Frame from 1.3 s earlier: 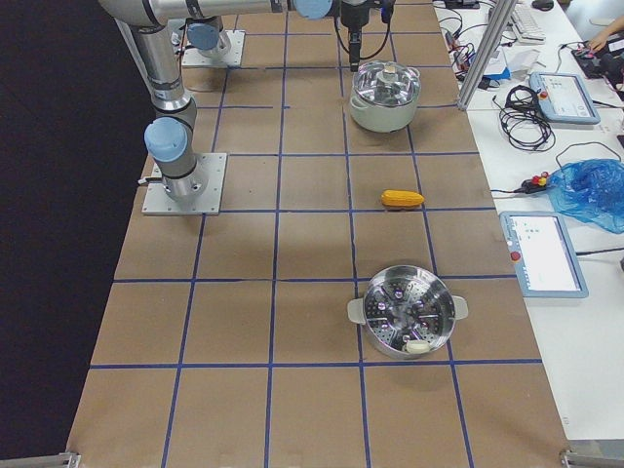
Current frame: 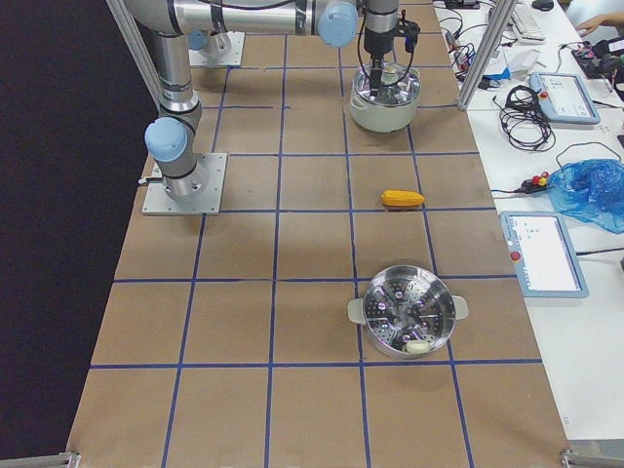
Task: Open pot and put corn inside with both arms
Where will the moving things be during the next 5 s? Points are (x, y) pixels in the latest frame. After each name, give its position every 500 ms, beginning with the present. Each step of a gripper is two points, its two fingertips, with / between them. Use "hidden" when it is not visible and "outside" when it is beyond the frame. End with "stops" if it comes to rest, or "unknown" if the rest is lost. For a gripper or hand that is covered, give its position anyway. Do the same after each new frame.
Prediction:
yellow corn cob: (402, 199) (402, 199) (402, 199) (404, 196) (407, 190) (410, 175) (416, 139) (411, 119) (406, 99) (400, 80) (392, 96)
glass pot lid: (386, 82) (386, 82) (386, 82) (386, 82) (386, 82) (386, 79) (387, 69) hidden hidden hidden (368, 46)
right gripper: (374, 96)/(375, 88) (389, 142)/(389, 133) (405, 188)/(403, 178) (411, 200)/(409, 191) (413, 196)/(412, 188) (416, 182)/(415, 174) (422, 145)/(419, 138) (417, 124)/(414, 117) (411, 105)/(408, 97) (405, 85)/(403, 78) (397, 92)/(395, 85)
left gripper: outside outside (390, 70)/(390, 62) (390, 72)/(390, 65) (389, 75)/(389, 69) (389, 74)/(389, 68) (389, 63)/(389, 58) (383, 54)/(383, 48) (376, 44)/(376, 39) (370, 34)/(370, 29) (368, 39)/(368, 33)

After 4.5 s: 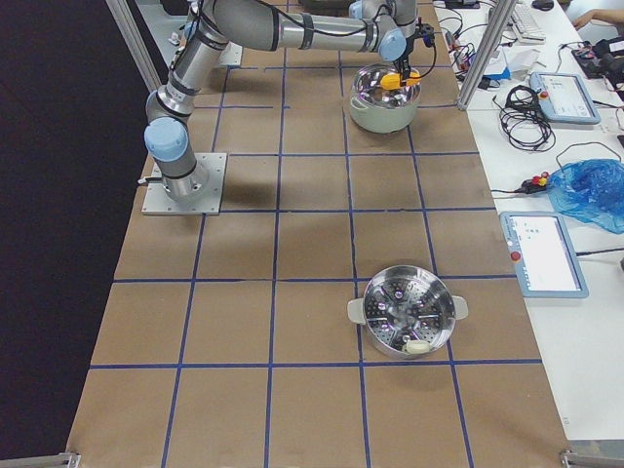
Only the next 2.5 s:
yellow corn cob: (400, 80) (392, 96) stops
right gripper: (405, 85)/(403, 78) (397, 92)/(395, 85) (388, 85)/(387, 77) (379, 74)/(378, 67) (369, 69)/(368, 62) (359, 67)/(358, 60)

